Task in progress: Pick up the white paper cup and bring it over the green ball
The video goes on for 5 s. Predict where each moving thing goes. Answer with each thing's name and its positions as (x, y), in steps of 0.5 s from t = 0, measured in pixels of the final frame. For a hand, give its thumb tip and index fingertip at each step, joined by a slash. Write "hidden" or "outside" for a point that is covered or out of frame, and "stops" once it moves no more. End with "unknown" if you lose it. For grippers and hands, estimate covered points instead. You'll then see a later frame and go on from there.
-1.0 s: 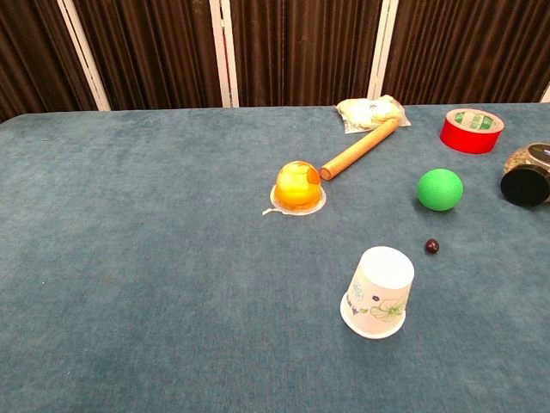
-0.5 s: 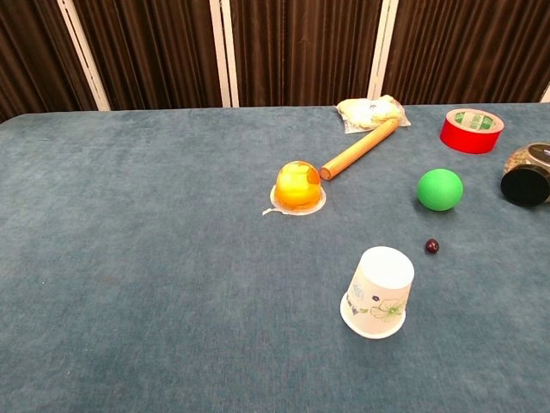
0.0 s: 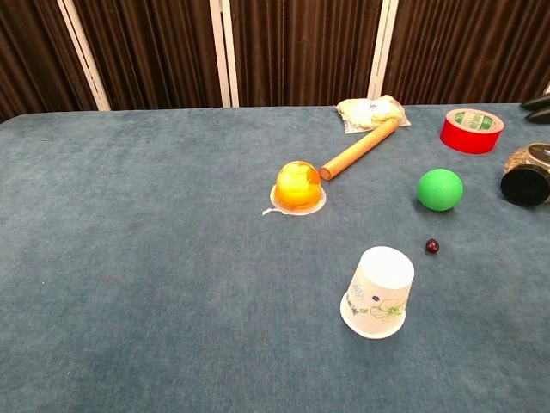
white paper cup with floral print: (377, 293) (377, 293) (377, 293) (377, 293) (378, 293) (385, 293) (406, 261) (438, 229) (451, 231) (445, 230) (444, 230)
black and white robot hand: (548, 219)/(527, 119) (541, 300)/(439, 204) (497, 317)/(397, 232) (468, 324)/(374, 244) (438, 321)/(354, 248) (427, 303)/(362, 257) (438, 263)/(385, 230) (467, 230)/(420, 199) (479, 232)/(433, 195) (520, 223)/(457, 158) outside

